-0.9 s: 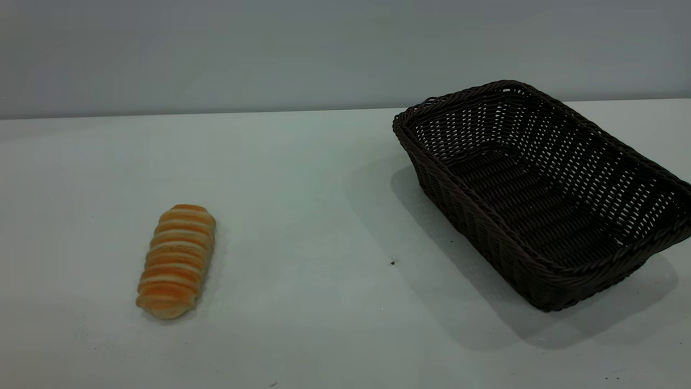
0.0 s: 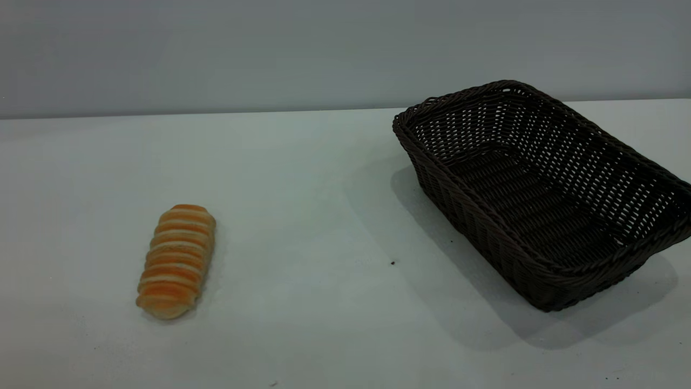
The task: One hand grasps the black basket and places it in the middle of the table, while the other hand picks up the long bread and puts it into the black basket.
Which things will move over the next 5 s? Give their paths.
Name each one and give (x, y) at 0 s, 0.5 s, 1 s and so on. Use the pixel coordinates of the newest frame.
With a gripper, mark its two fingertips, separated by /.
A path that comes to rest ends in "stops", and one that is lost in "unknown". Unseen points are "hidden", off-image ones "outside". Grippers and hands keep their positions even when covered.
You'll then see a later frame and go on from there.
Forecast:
black wicker basket: (545, 194) (545, 194) (545, 194) (545, 194) (545, 194) (545, 194) (538, 193) (486, 186) (423, 192) (394, 210) (392, 214)
robot's left gripper: outside outside outside outside outside outside outside outside outside outside (38, 185)/(92, 176)
robot's right gripper: outside outside outside outside (629, 229)/outside (594, 240)/(641, 282) (604, 278)/(610, 286) (585, 225)/(593, 230) (525, 208)/(532, 210) (501, 223)/(509, 224) (505, 195)/(537, 199)

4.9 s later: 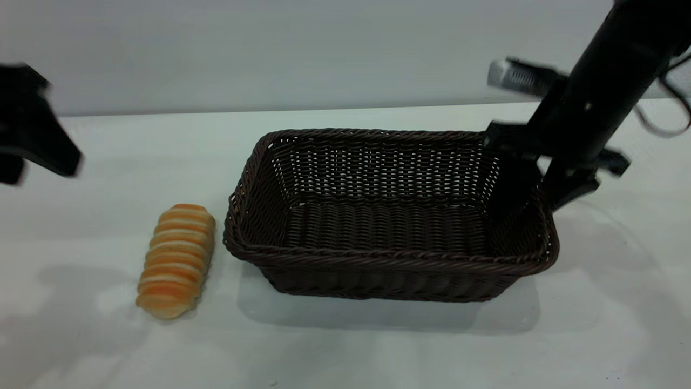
long ridged bread: (176, 260) (176, 260) (177, 253) (180, 159) (224, 121) (315, 191) (311, 220) stops
robot's left gripper: (15, 173)/(71, 166) (124, 244)/(170, 239) (154, 278)/(183, 276) (158, 206)/(166, 206) (230, 130)/(238, 131) (297, 206)/(316, 212) (298, 80)/(350, 94) outside outside outside outside
robot's right gripper: (495, 213)/(526, 219) outside outside outside outside outside outside outside outside outside outside

